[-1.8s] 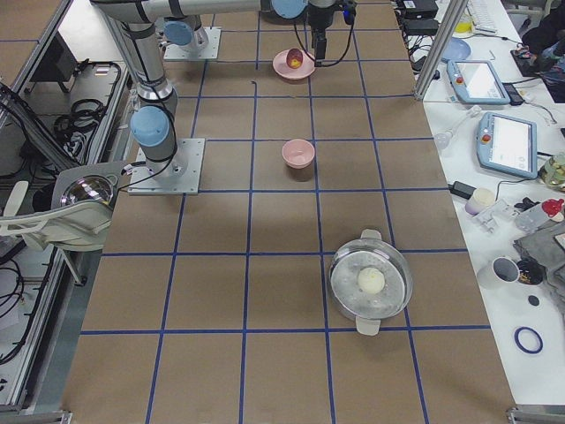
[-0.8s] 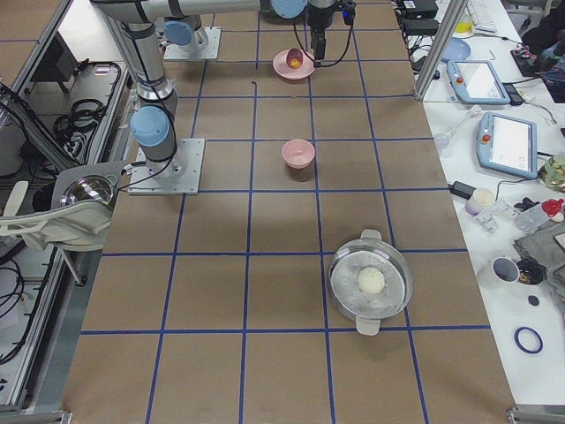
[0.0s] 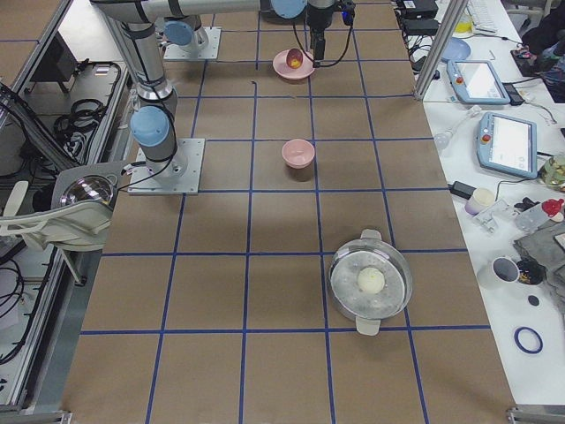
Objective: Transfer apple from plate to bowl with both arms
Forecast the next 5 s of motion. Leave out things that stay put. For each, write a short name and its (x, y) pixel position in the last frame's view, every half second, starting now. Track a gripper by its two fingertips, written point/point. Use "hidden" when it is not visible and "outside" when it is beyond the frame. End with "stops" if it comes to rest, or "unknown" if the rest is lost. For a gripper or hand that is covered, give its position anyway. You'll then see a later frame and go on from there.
pink bowl: (298, 154) (298, 154) (298, 154) (298, 154) (298, 154) (298, 154) (298, 154) (298, 154) (300, 154) (302, 154) (300, 139)
right gripper: (317, 67)/(317, 57) (317, 68)/(317, 57) (317, 68)/(317, 57) (317, 68)/(317, 57) (317, 68)/(317, 57) (315, 81)/(315, 71) (312, 109)/(313, 98) (309, 156)/(310, 146) (307, 164)/(308, 155) (306, 168)/(306, 161) (304, 153)/(305, 147)

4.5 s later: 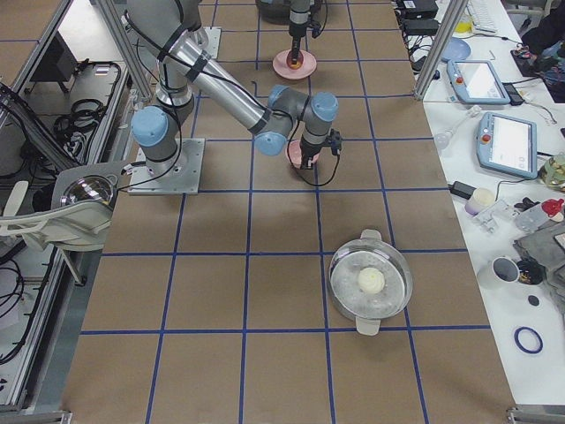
red-yellow apple: (295, 58) (297, 54) (299, 50) (300, 49) (301, 60) (301, 71) (300, 83) (299, 99) (298, 106) stops
pink bowl: (302, 154) (300, 138) (298, 122) (297, 109) stops
left gripper: (294, 64)/(295, 54) (296, 60)/(297, 50) (298, 55)/(299, 45) (300, 53)/(300, 43) (301, 64)/(301, 54) (301, 76)/(301, 65) (301, 88)/(301, 78) (300, 103)/(300, 93) (300, 93)/(300, 83) (299, 70)/(299, 60) (298, 47)/(298, 37)
right gripper: (305, 169)/(306, 162) (304, 152)/(304, 146) (302, 135)/(303, 130) (301, 119)/(301, 114) (302, 104)/(302, 97) (303, 90)/(303, 81) (304, 79)/(304, 68) (305, 73)/(306, 63) stops

